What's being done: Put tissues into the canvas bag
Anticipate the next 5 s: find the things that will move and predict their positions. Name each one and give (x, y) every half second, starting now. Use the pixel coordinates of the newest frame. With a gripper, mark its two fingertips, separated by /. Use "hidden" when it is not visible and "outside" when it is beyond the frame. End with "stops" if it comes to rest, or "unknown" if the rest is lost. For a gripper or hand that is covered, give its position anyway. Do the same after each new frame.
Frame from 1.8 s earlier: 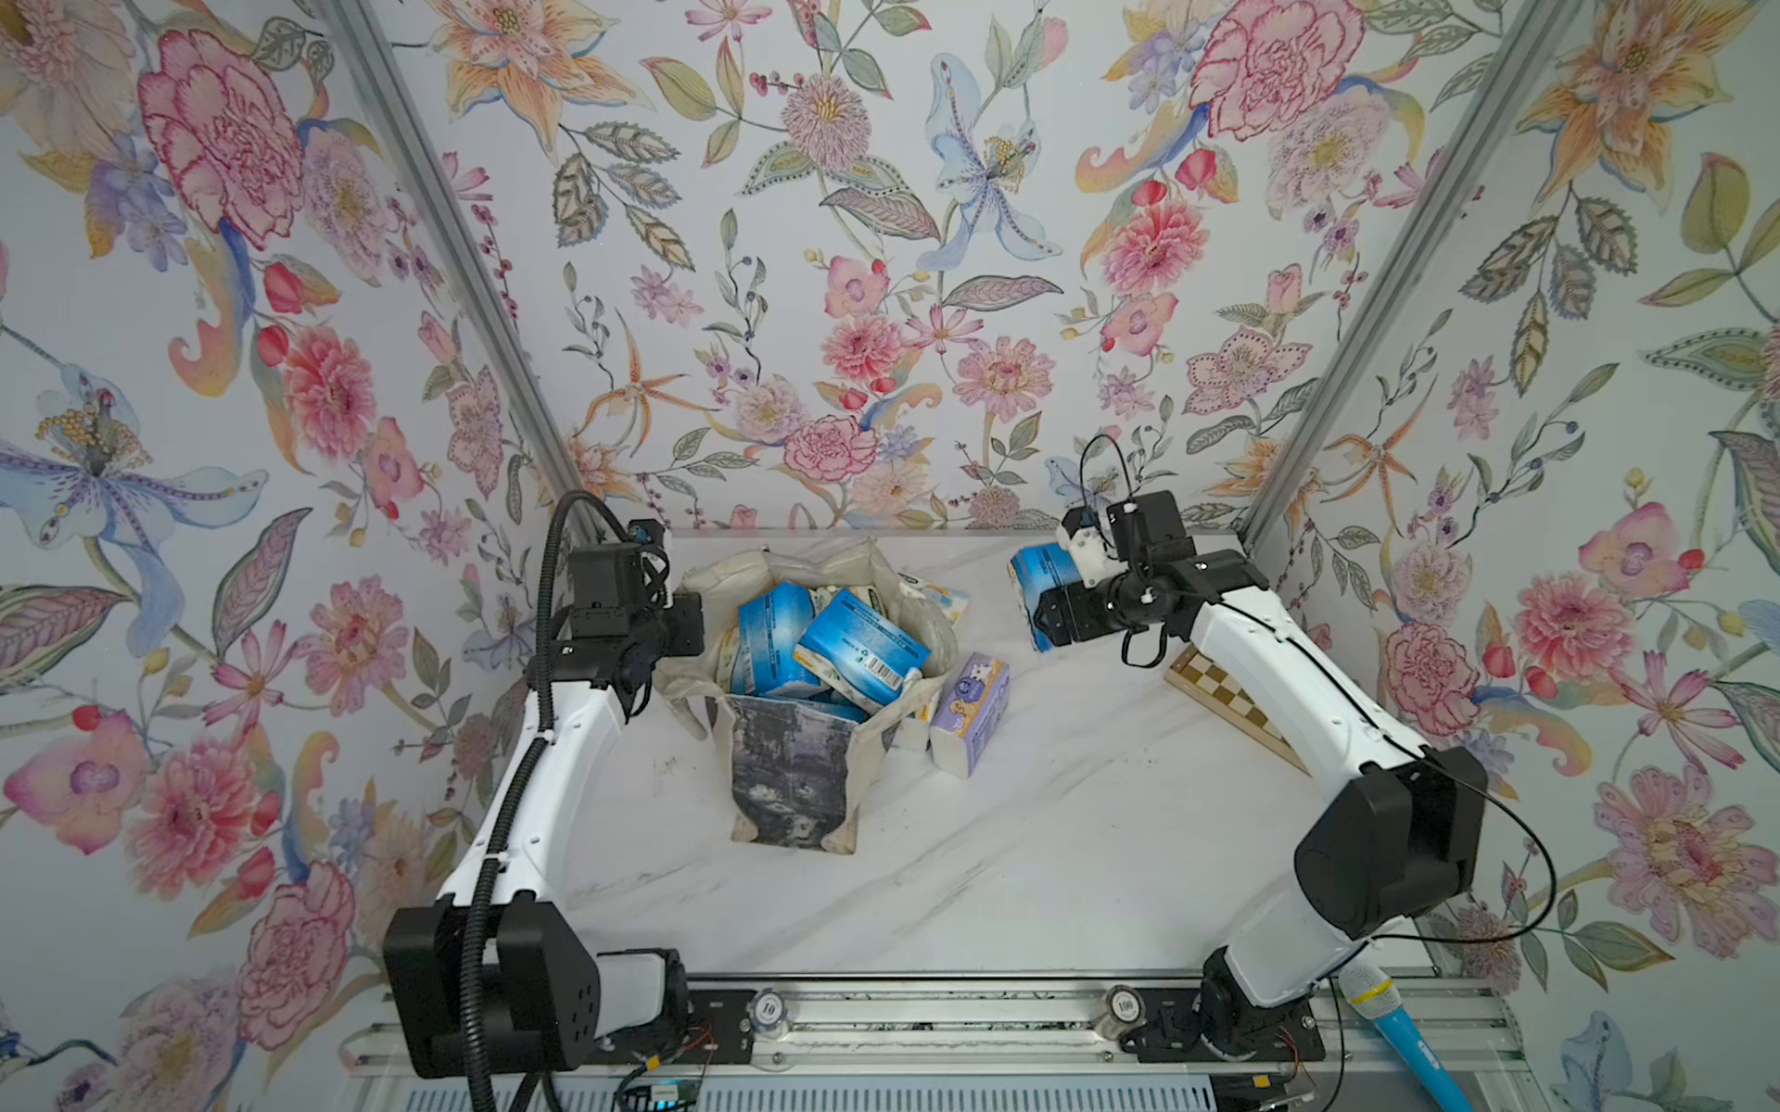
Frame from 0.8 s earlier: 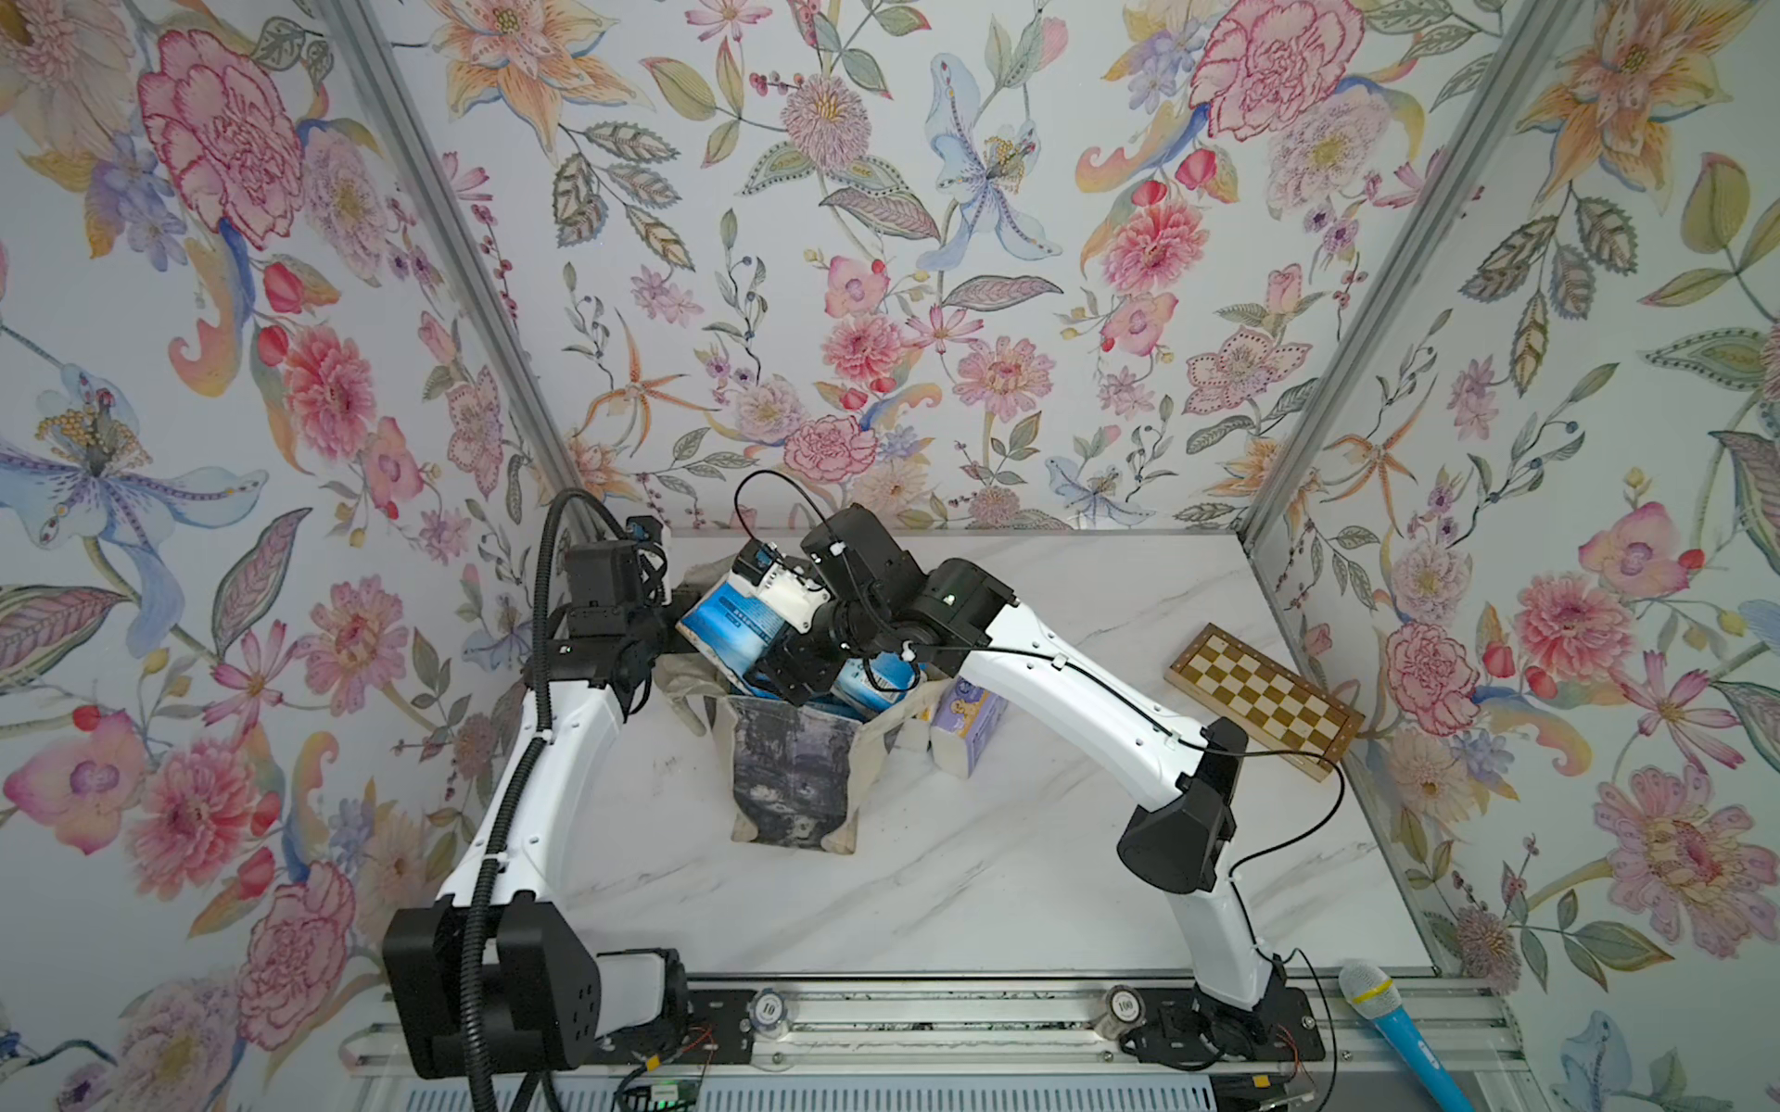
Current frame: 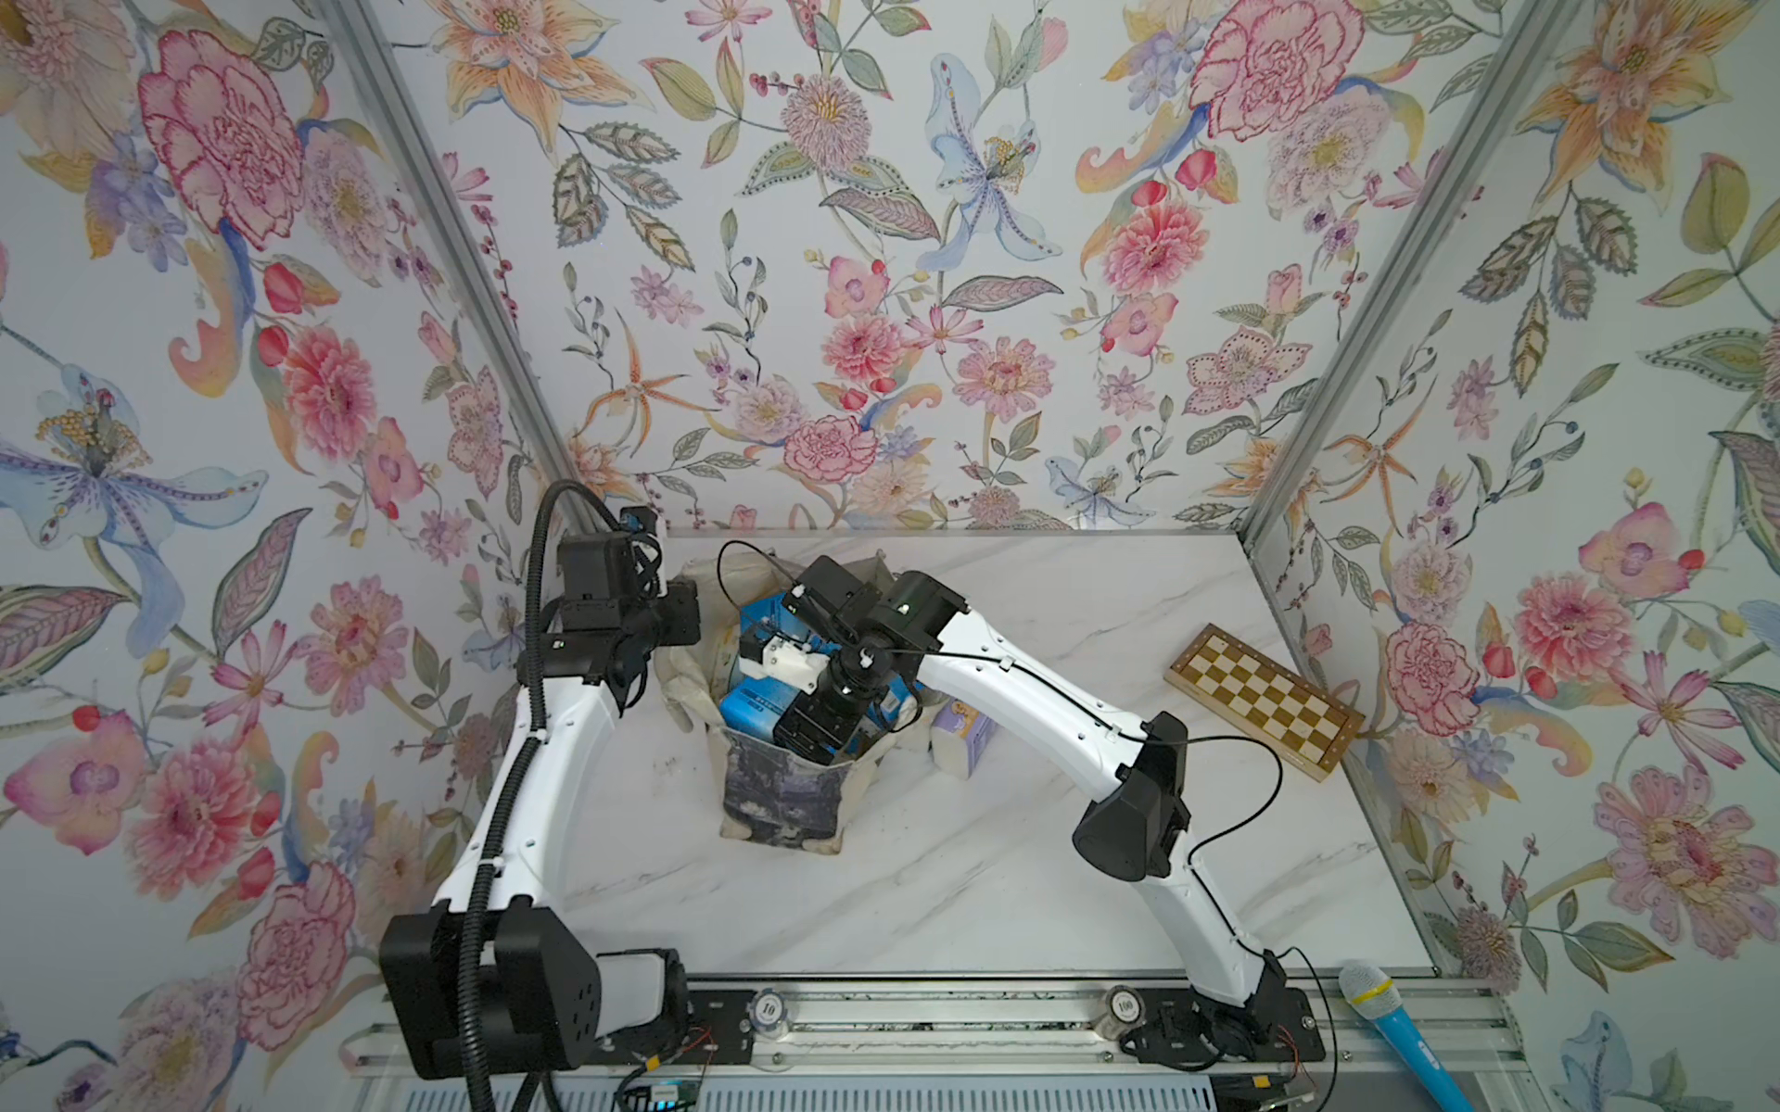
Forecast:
purple tissue pack: (968, 714) (968, 714) (968, 714) (968, 714) (968, 714) (966, 714) (972, 716) (997, 715) (1018, 712) (1018, 712) (1002, 644)
robot's right gripper: (782, 767)/(814, 719) (770, 756)/(808, 699) (810, 637)/(855, 592) (995, 627)/(1036, 630) (944, 691)/(1005, 699) (940, 699)/(1001, 711) (940, 716)/(1000, 725) (983, 724)/(1045, 724) (984, 715)/(1045, 714) (977, 711)/(1040, 709) (1014, 716)/(1046, 712)

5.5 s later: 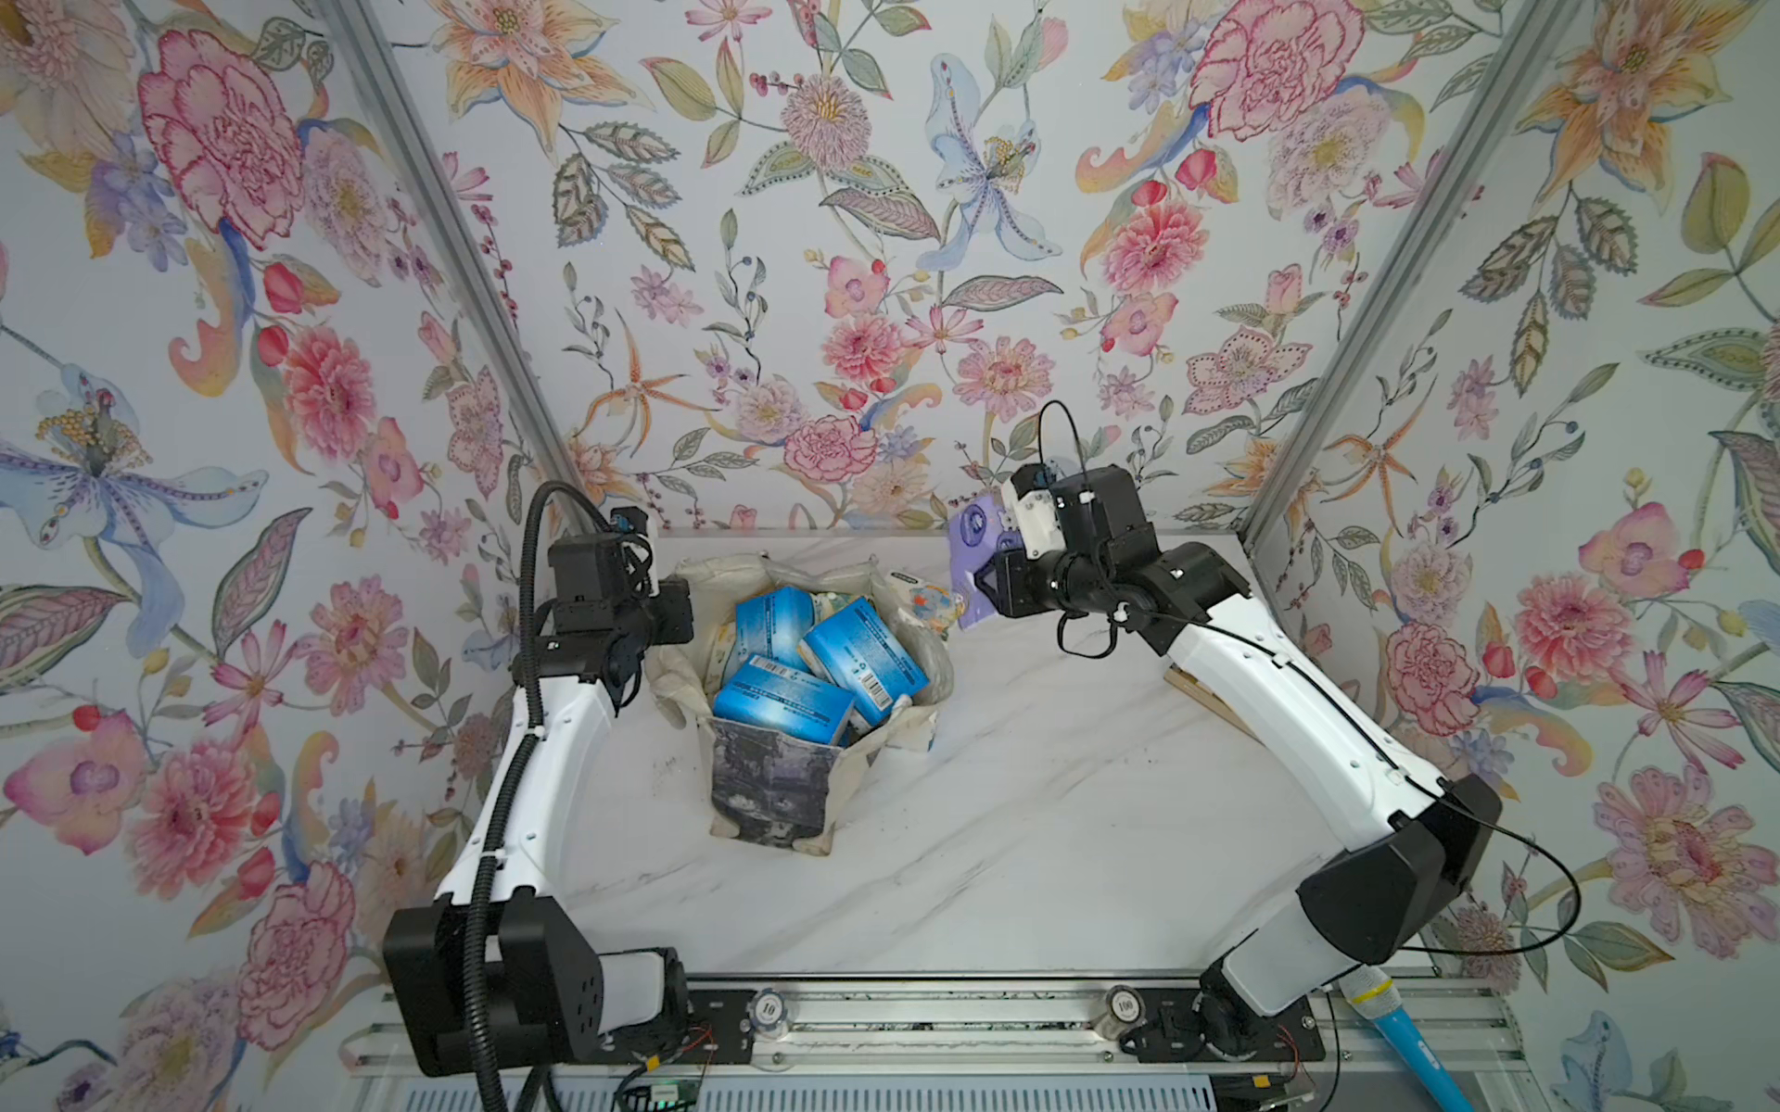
blue tissue pack: (784, 706) (784, 706) (779, 709) (774, 712) (768, 716) (769, 718) (775, 712) (773, 708) (764, 705) (747, 691) (741, 667)
purple tissue pack: (982, 559) (779, 603) (768, 619) (756, 633) (746, 637) (752, 633) (762, 628) (760, 627) (757, 619) (755, 605) (759, 589)
beige canvas bag: (795, 695) (795, 695) (795, 695) (795, 695) (793, 695) (793, 694) (795, 692) (794, 691) (790, 683) (784, 663) (782, 648)
robot's left gripper: (672, 594)/(673, 594) (673, 593)/(674, 593) (674, 593)/(675, 593) (683, 589)/(683, 589) (694, 583)/(695, 583) (698, 580)/(698, 579) (697, 577)/(698, 577) (694, 572)/(694, 572) (693, 569)/(694, 569) (703, 533)/(704, 533) (695, 518)/(724, 521)
robot's right gripper: (977, 582)/(1005, 577) (780, 622)/(800, 607) (746, 647)/(766, 636) (757, 654)/(780, 641) (742, 663)/(765, 648) (744, 668)/(779, 643) (762, 622)/(805, 587) (865, 599)/(907, 570) (882, 597)/(893, 590) (878, 581)/(879, 581) (864, 574)/(865, 574)

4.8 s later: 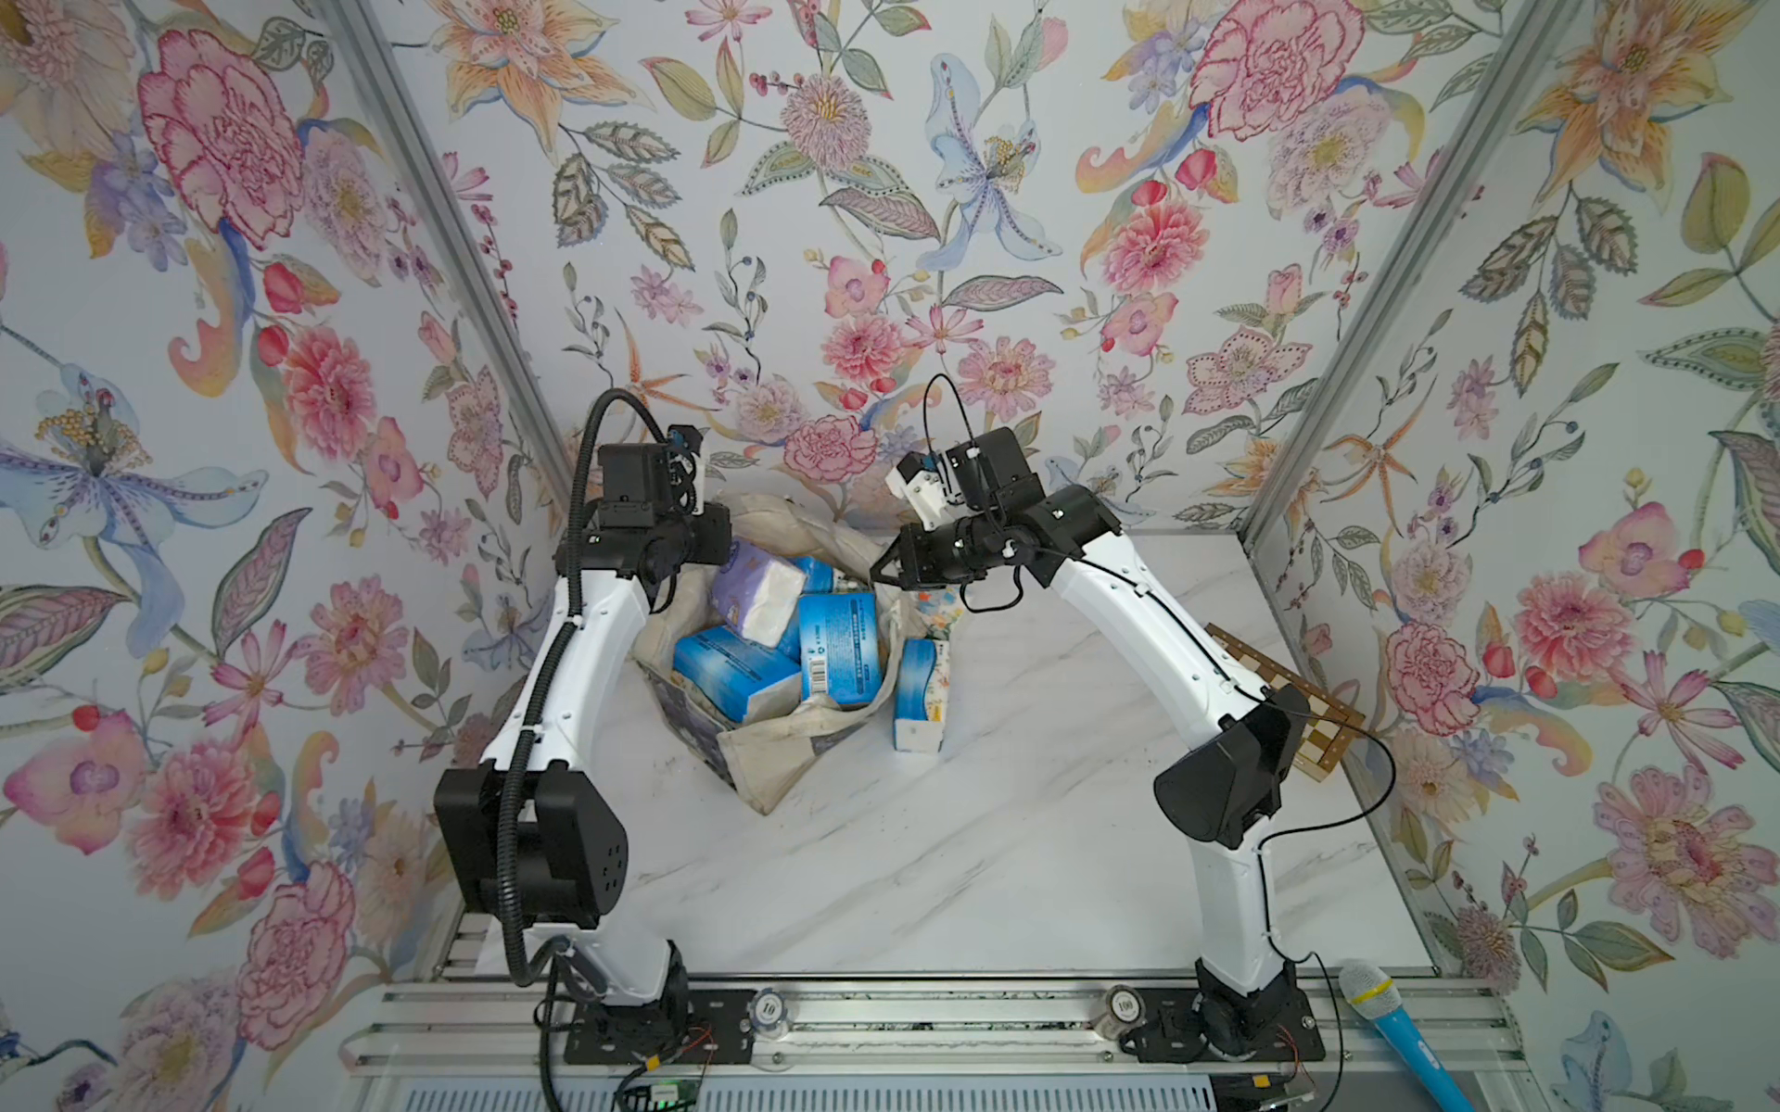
robot's left gripper: (709, 520)/(727, 521) (658, 517)/(697, 518) (668, 631)/(715, 624) (691, 654)/(726, 646) (687, 655)/(688, 655) (629, 658)/(631, 658) (640, 657)/(642, 657) (663, 661)/(664, 661) (667, 661)/(669, 661) (674, 653)/(676, 653) (679, 644)/(680, 644)
robot's right gripper: (872, 575)/(873, 575) (872, 570)/(874, 570) (878, 569)/(880, 570) (877, 573)/(878, 573) (883, 577)/(884, 577) (894, 597)/(895, 597) (875, 599)/(882, 598) (936, 531)/(959, 529) (936, 586)/(970, 580) (905, 599)/(953, 581) (886, 583)/(938, 565)

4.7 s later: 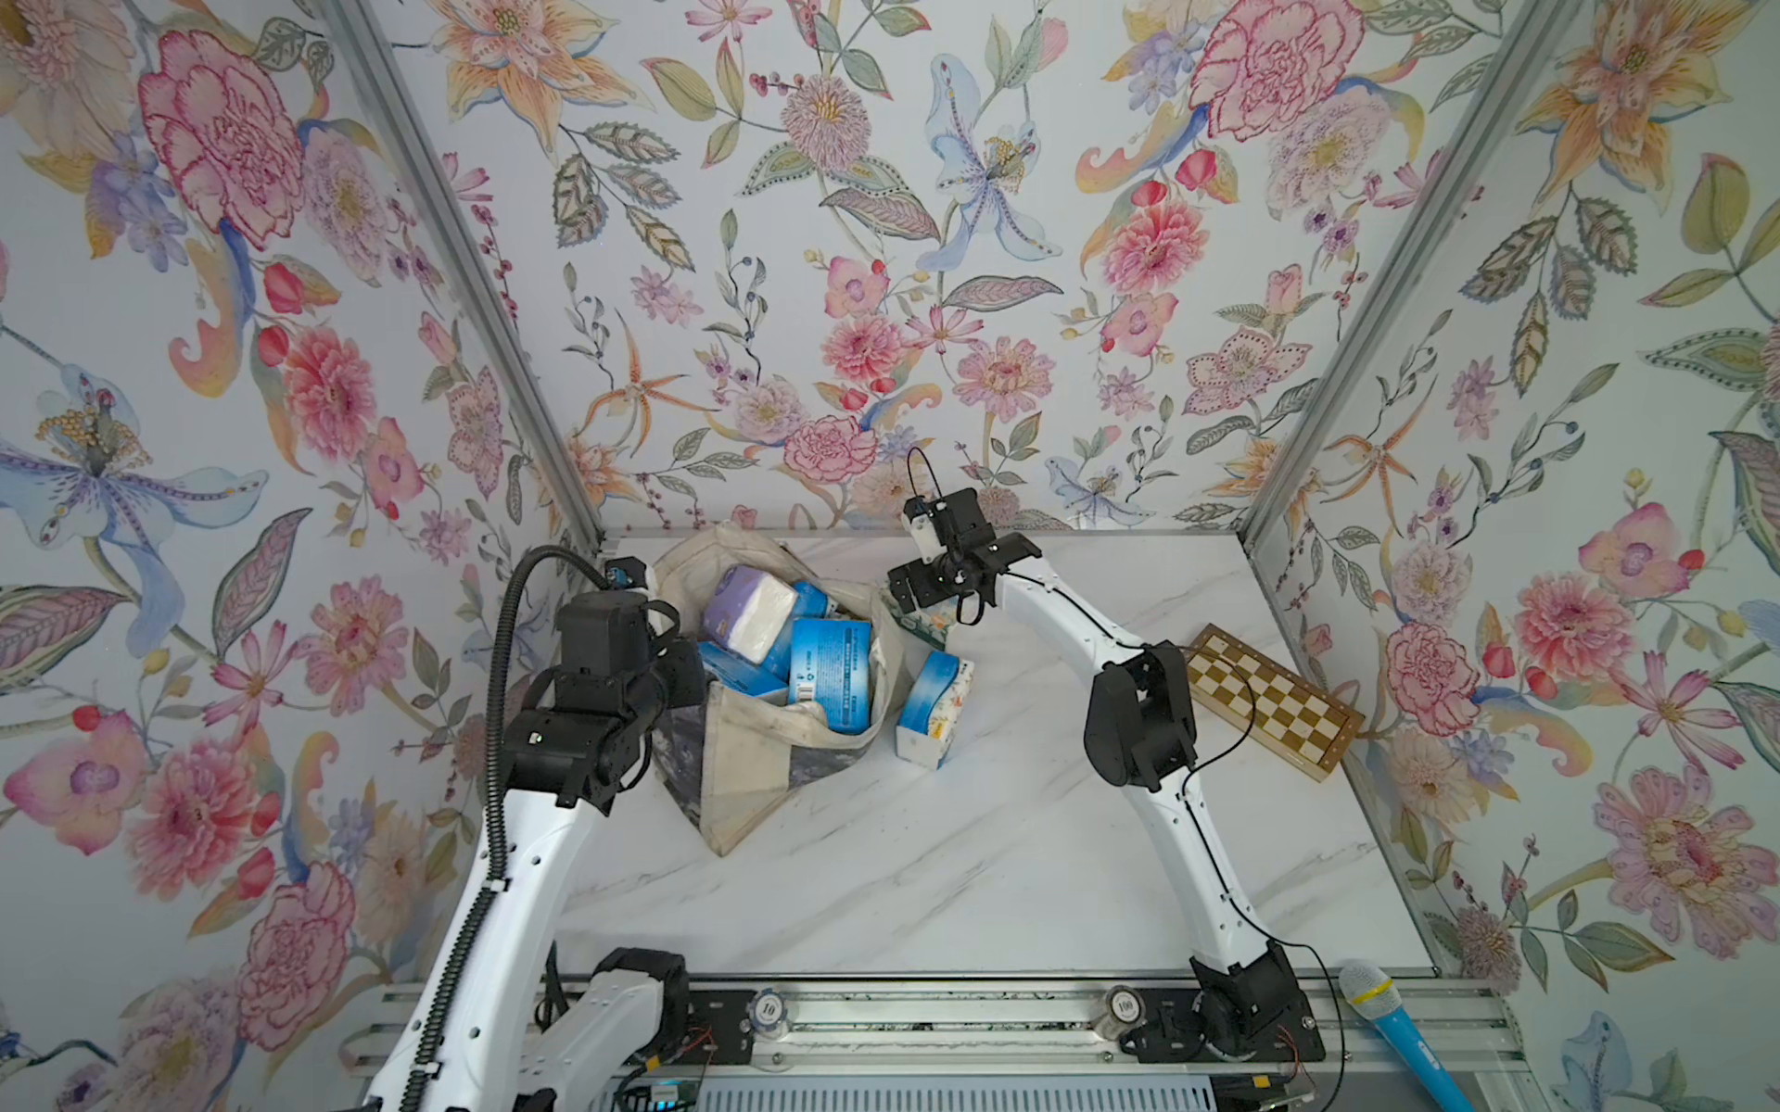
multicoloured tissue pack: (926, 603) (923, 606) (964, 640) (1029, 689) (1033, 688) (1023, 688) (1014, 686) (1018, 662) (959, 604) (790, 545) (735, 623)
robot's right gripper: (894, 590)/(945, 568) (889, 588)/(941, 571) (947, 618)/(1003, 605) (1004, 658)/(1061, 661) (1009, 675)/(1058, 684) (999, 698)/(1051, 690) (991, 704)/(1046, 689) (991, 711)/(1043, 698) (980, 583)/(1034, 569) (773, 592)/(813, 547) (729, 683)/(764, 644)

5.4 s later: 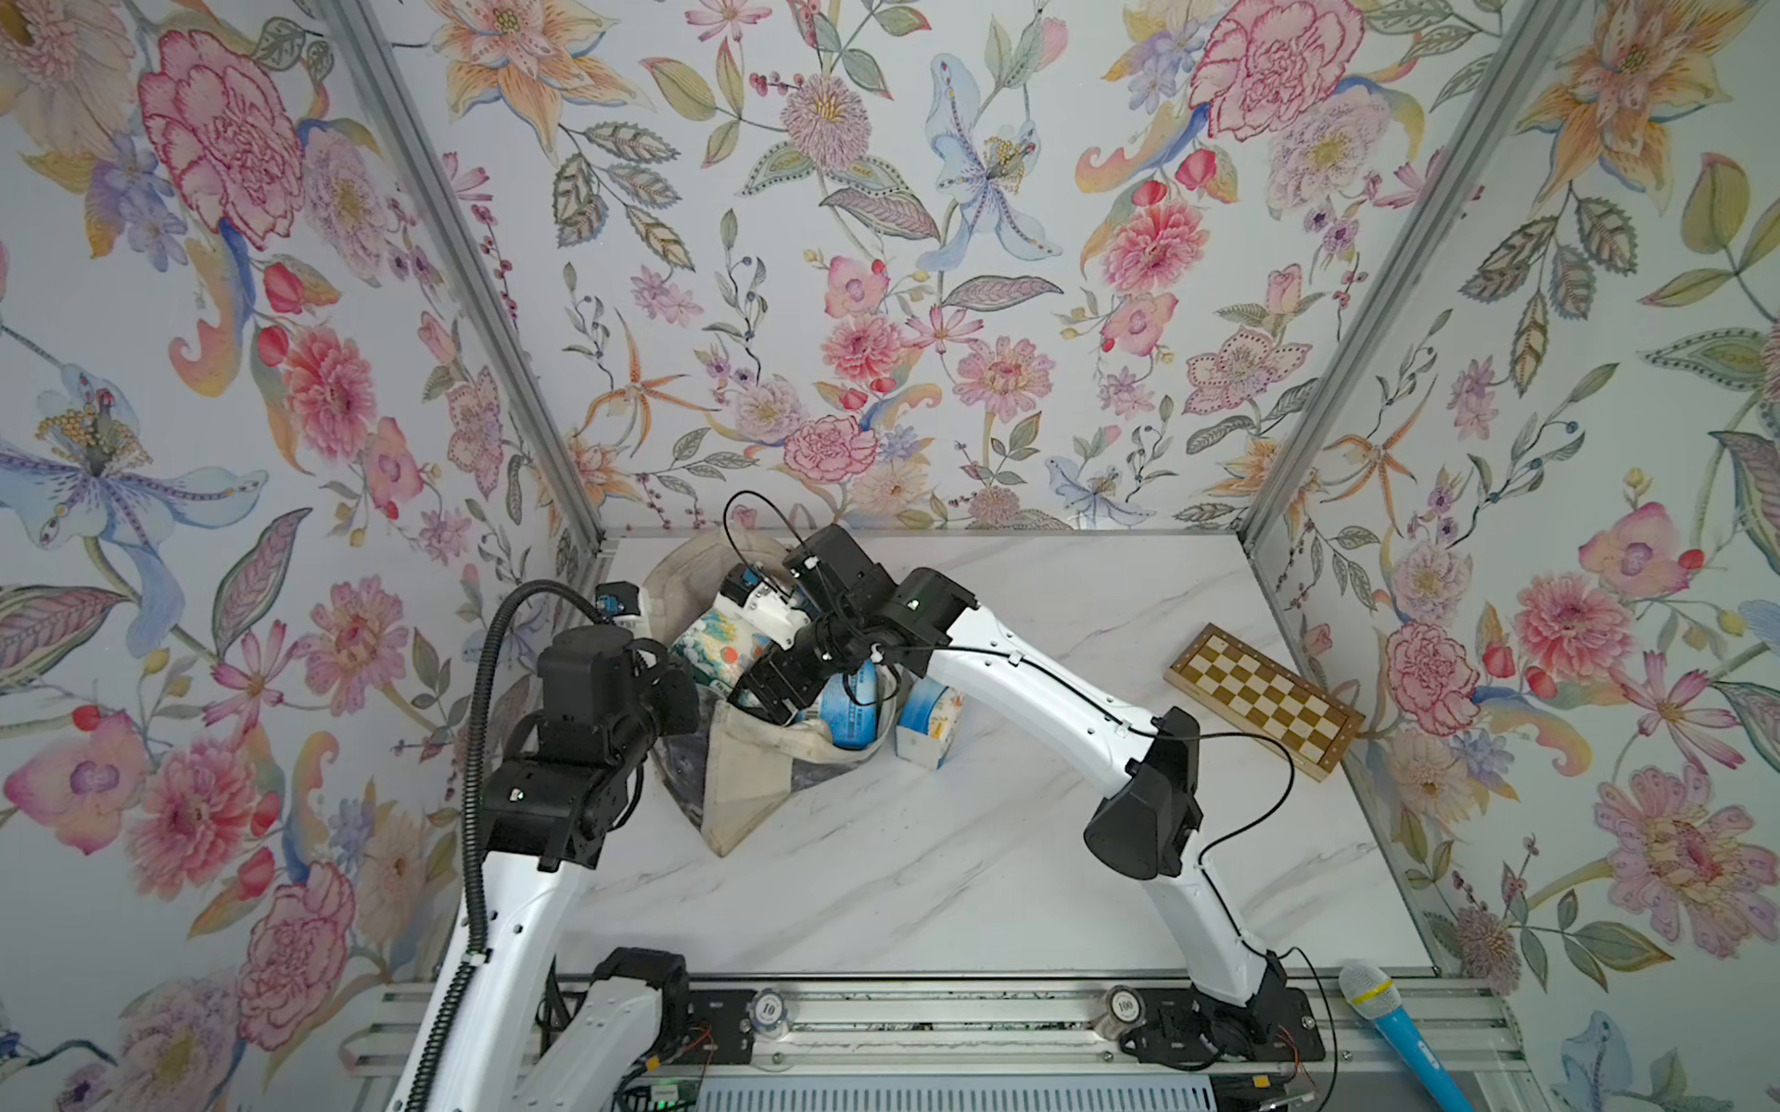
multicoloured tissue pack: (729, 645) (748, 659) (752, 649) (756, 639) (770, 653) stops
robot's right gripper: (730, 709)/(766, 666) (755, 718)/(792, 671) (776, 702)/(818, 649) (769, 679)/(808, 633) (783, 637)/(817, 599) (890, 550)/(938, 530) (977, 653)/(1037, 664) (922, 698)/(982, 706) (905, 692)/(965, 699) (901, 706)/(959, 708) (949, 703)/(983, 704)

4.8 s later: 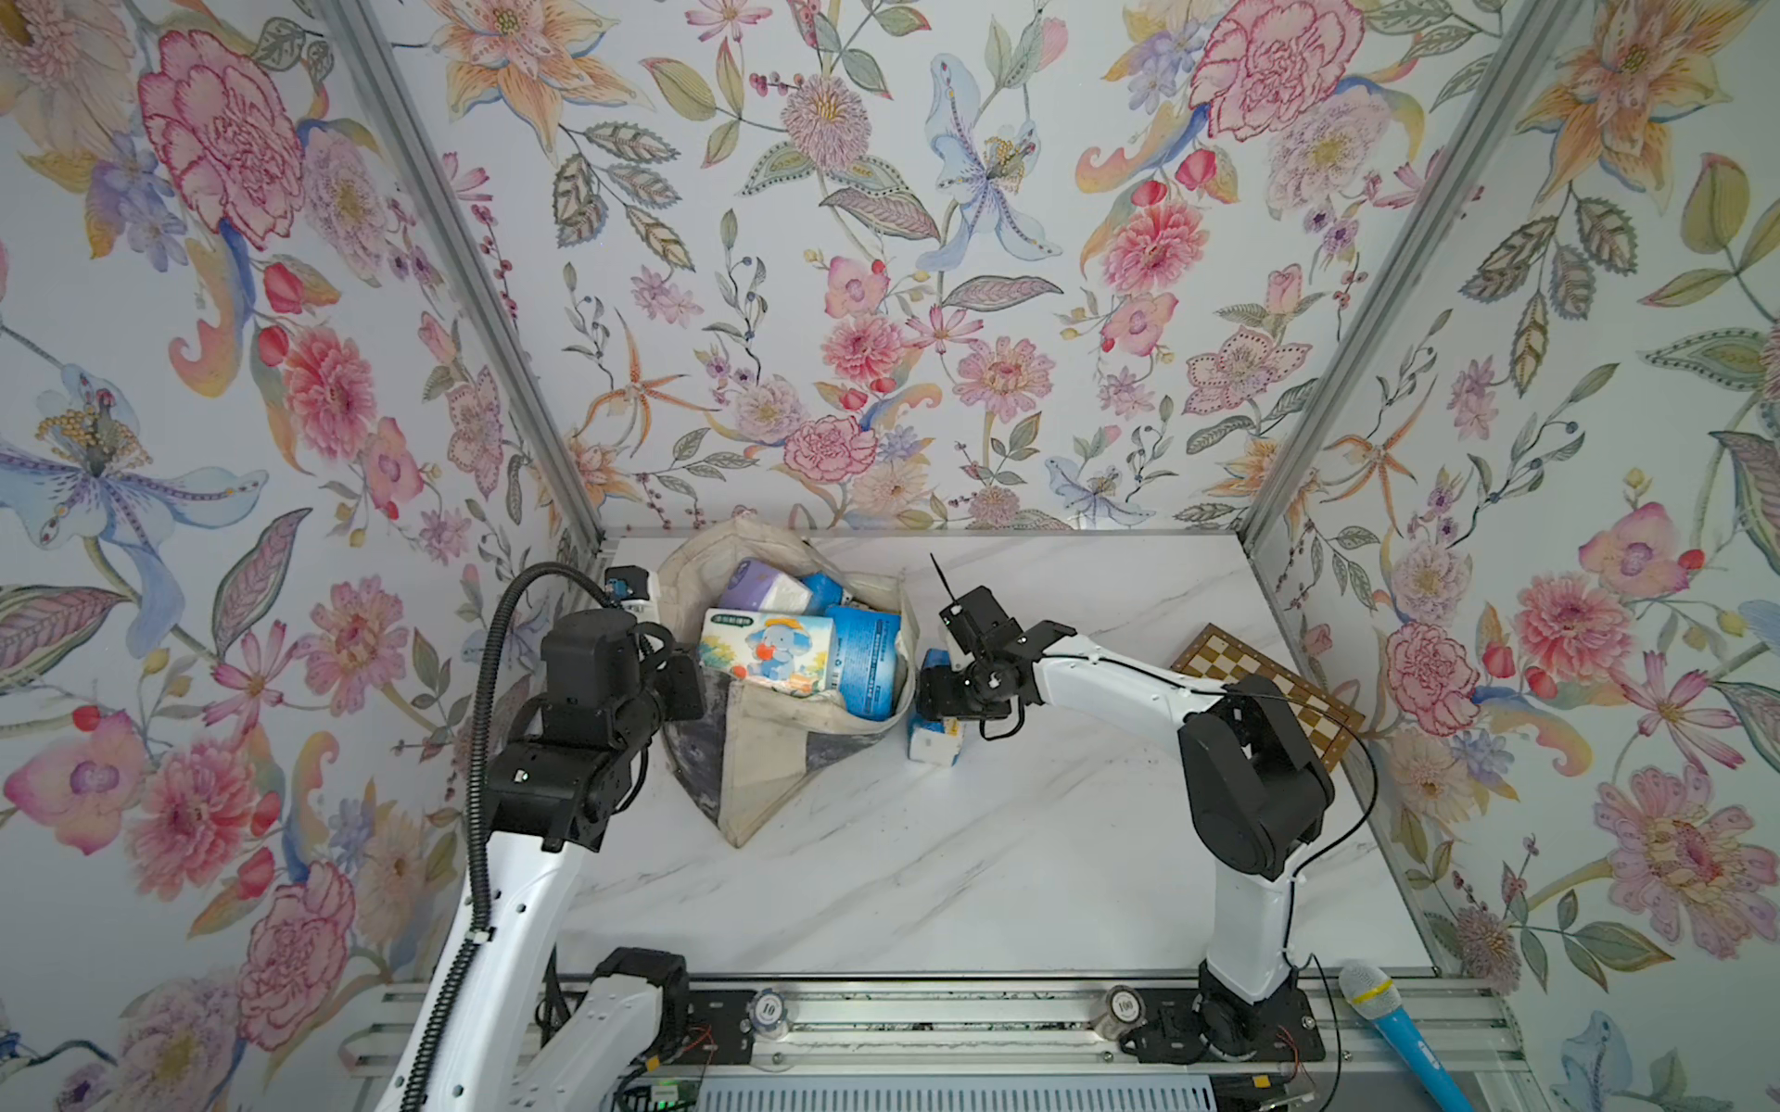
blue and white tissue pack: (937, 706) (996, 651) (932, 503) (871, 692) (887, 723) (917, 869) (934, 956) (934, 957) (928, 959) (902, 963) (894, 967)
robot's left gripper: (682, 649)/(683, 649) (694, 644)/(695, 644) (698, 642)/(699, 642) (699, 643)/(700, 643) (699, 643)/(700, 643) (699, 641)/(700, 641) (702, 640)/(702, 640) (714, 638)/(715, 638) stops
robot's right gripper: (920, 708)/(962, 707) (981, 656)/(1015, 656) (918, 523)/(959, 489) (807, 546)/(831, 504) (992, 523)/(1033, 488) (938, 747)/(964, 711) (955, 893)/(985, 849) (954, 952)/(1005, 908) (893, 973)/(954, 929) (864, 978)/(929, 930) (859, 992)/(922, 938)

